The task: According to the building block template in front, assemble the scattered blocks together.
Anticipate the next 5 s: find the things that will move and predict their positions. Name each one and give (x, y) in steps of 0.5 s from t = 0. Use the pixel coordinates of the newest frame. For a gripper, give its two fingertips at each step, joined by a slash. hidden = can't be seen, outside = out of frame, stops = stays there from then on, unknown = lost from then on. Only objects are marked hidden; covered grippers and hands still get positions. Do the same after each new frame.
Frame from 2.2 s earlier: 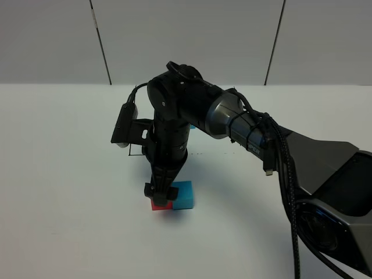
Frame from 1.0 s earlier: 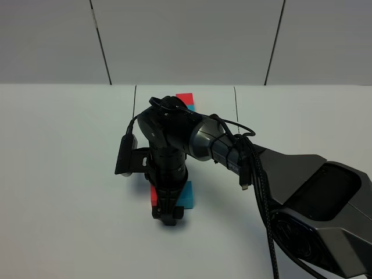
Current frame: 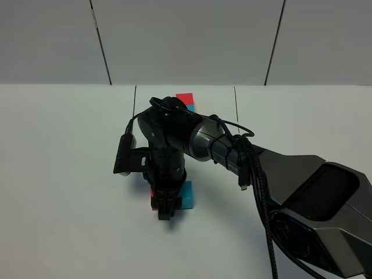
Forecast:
red cube: (162, 196) (160, 194) (159, 194) hidden (173, 171) hidden (182, 181) stops
blue cube: (183, 195) (181, 195) (179, 195) (177, 190) (179, 185) (182, 189) (183, 198) stops
black robot gripper: (164, 209)/(165, 188) (163, 206)/(165, 189) (159, 203)/(168, 187) (158, 192)/(178, 182) (164, 183)/(190, 179) (170, 186)/(194, 186) (170, 195)/(194, 195) (161, 197)/(196, 196) (149, 182)/(203, 183) (159, 137)/(215, 141) (244, 107)/(300, 120)

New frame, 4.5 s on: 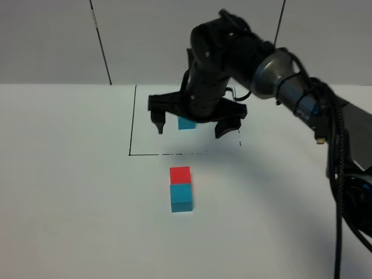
black robot gripper: (160, 134)/(217, 138) (247, 106)/(304, 120) (320, 134)/(356, 151) outside outside outside outside outside outside outside outside

